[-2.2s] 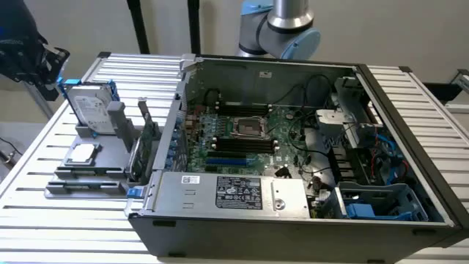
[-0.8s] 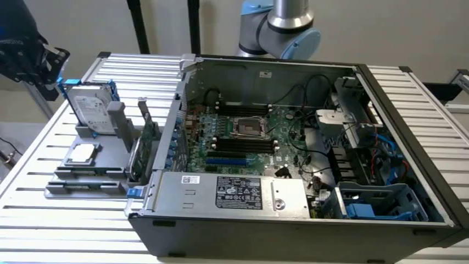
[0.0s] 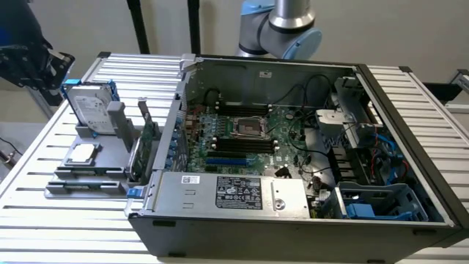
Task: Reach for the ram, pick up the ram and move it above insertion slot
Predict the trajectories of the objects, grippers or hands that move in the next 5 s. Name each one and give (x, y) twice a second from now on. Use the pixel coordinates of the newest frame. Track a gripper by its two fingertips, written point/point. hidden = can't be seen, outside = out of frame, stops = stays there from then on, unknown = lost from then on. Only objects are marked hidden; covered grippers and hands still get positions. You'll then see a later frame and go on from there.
gripper: (57, 103)/(57, 103) (58, 110)/(58, 110) (61, 117)/(61, 117) (63, 123)/(63, 123) (64, 127)/(64, 127) stops

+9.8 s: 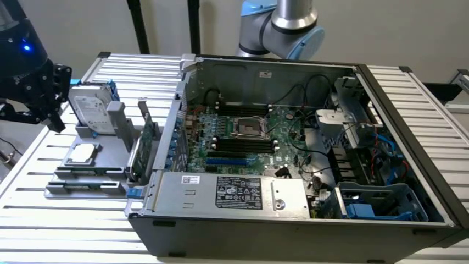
gripper: (59, 130)/(59, 131) (59, 131)/(59, 131) (59, 131)/(59, 132) (59, 132)/(59, 132) (59, 132)/(59, 132) (61, 130)/(57, 134) (63, 127)/(56, 138) (65, 130)/(57, 141) (67, 134)/(60, 145) (69, 138)/(61, 150) (70, 143)/(63, 155)

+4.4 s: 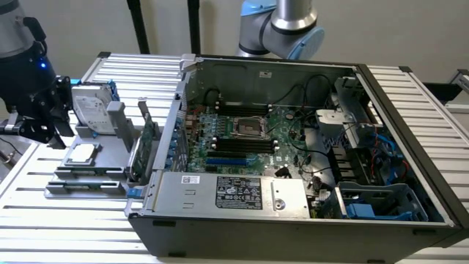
gripper: (68, 137)/(61, 149) (70, 142)/(62, 154) (71, 147)/(64, 159) (73, 151)/(66, 163) (75, 155)/(68, 167) (77, 159)/(70, 171) (79, 163)/(73, 175) (82, 166)/(75, 178) (83, 169)/(77, 181) (85, 172)/(79, 184) (88, 175)/(82, 187)

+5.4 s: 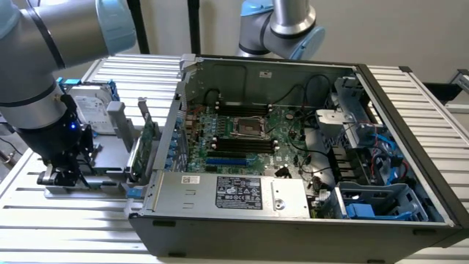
gripper: (89, 177)/(83, 188) (90, 178)/(85, 190) (91, 179)/(86, 191) (91, 181)/(86, 192) (91, 182)/(86, 193) (92, 182)/(87, 194) (91, 185)/(88, 191) stops

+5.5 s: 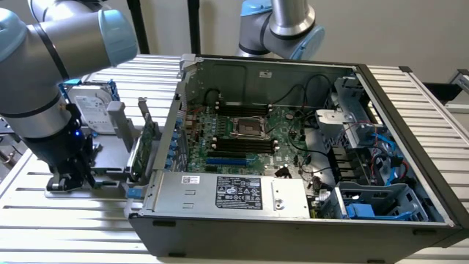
green RAM stick: (84, 186) (83, 185) (82, 183) (79, 179) (76, 174) (73, 169) (71, 162) (71, 155) (72, 148) (75, 137) (78, 127)
gripper: (90, 187)/(89, 189) (89, 187)/(89, 188) (88, 185)/(88, 187) (87, 183)/(86, 185) (83, 178)/(82, 179) (78, 171)/(78, 172) (76, 164)/(75, 165) (77, 156)/(76, 157) (79, 147)/(79, 149) (82, 138)/(81, 139) (85, 128)/(84, 129)

